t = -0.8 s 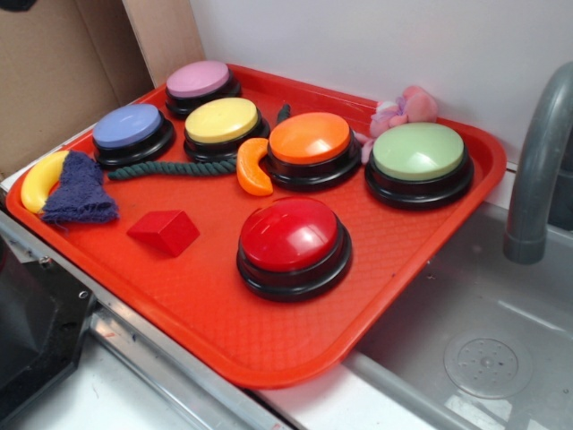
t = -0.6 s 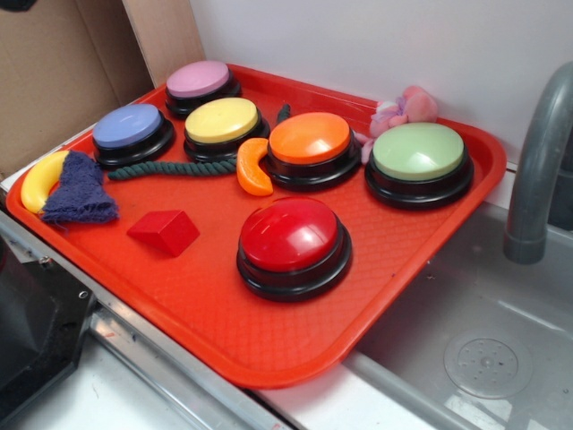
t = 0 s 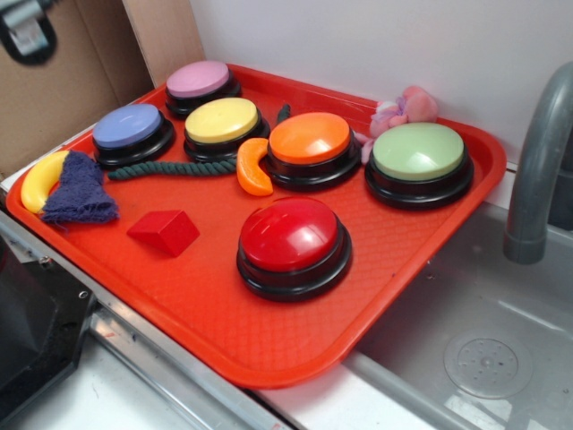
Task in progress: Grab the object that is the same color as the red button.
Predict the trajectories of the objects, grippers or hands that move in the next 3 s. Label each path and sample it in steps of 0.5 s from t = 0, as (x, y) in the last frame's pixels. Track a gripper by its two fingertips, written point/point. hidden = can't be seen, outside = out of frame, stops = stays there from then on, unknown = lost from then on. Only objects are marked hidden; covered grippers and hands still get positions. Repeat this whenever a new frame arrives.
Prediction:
red block: (164, 232) (164, 232) (164, 232) (164, 232) (162, 224) (150, 200) (122, 150)
robot's right gripper: (29, 28)/(54, 51) (117, 100)/(106, 139) (160, 171)/(136, 218) (189, 202)/(165, 251) (199, 212)/(181, 251) (179, 180)/(171, 216) (139, 102)/(164, 122)

